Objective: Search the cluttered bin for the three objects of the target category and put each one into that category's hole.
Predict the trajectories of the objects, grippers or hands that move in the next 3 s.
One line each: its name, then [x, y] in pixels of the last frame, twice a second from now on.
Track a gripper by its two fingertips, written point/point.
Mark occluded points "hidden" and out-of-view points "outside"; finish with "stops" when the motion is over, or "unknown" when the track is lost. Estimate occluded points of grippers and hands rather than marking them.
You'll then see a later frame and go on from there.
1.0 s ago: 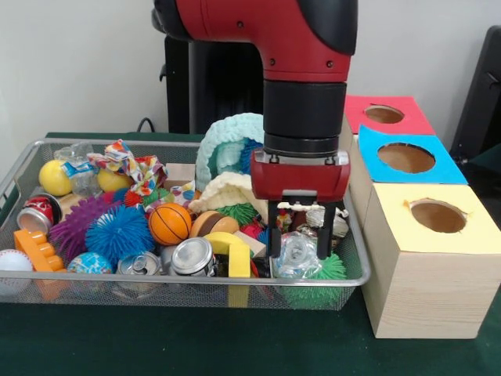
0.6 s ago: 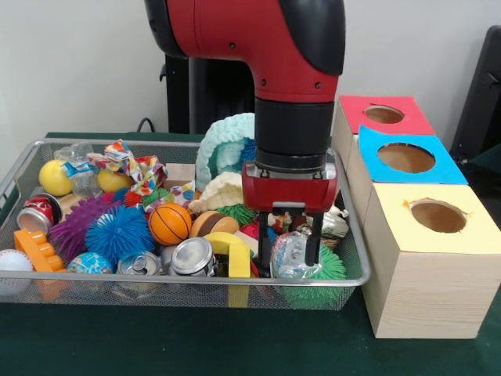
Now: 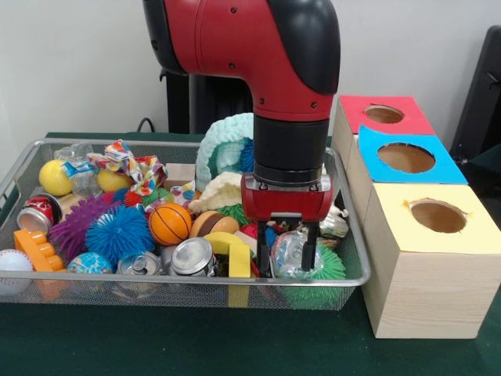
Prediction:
crumpled clear plastic bottle: [295, 256] [294, 255] [293, 254] [293, 254] [292, 251] [290, 244] [288, 241]
gripper: [298, 268]/[265, 268] [299, 269]/[266, 269] [300, 269]/[268, 270] [300, 270]/[268, 270] [282, 270]/[282, 270] [262, 257]/[262, 257] [254, 233]/[254, 233]

